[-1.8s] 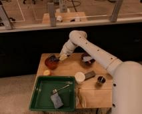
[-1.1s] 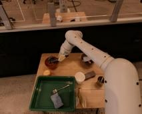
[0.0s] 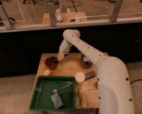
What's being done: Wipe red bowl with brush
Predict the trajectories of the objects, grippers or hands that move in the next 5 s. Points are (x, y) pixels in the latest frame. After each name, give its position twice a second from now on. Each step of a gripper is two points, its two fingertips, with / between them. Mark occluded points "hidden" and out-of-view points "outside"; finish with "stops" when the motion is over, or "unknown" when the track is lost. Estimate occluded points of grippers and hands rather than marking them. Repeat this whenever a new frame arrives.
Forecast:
black dish brush: (55, 59) (53, 61) (53, 62) (57, 61) (58, 59) (55, 60) (52, 61) (52, 62) (55, 62) (55, 61) (55, 59)
robot's right gripper: (59, 58)/(59, 58) (57, 59)/(57, 58) (58, 61)/(58, 60) (61, 60)/(61, 59) (62, 58)/(62, 57) (60, 57)/(60, 57) (56, 59)/(56, 58) (56, 61)/(56, 60) (59, 61)/(59, 60) (61, 58)/(61, 58) (58, 57)/(58, 56)

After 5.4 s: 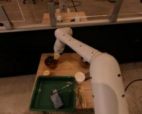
black dish brush: (52, 59) (50, 61) (52, 62) (54, 61) (54, 58) (52, 58) (50, 59) (52, 60) (53, 60) (54, 58) (51, 58)
red bowl: (51, 63) (49, 62) (49, 62) (49, 63) (50, 62) (51, 62) (50, 62) stops
robot's right gripper: (55, 57)/(55, 56) (53, 59)/(53, 59) (56, 61)/(55, 60) (58, 59)/(58, 58) (59, 56)/(58, 55) (55, 55)/(54, 54) (52, 58)/(52, 58) (53, 60)/(53, 59) (57, 57)/(57, 57) (57, 55)/(57, 55) (54, 55)/(54, 55)

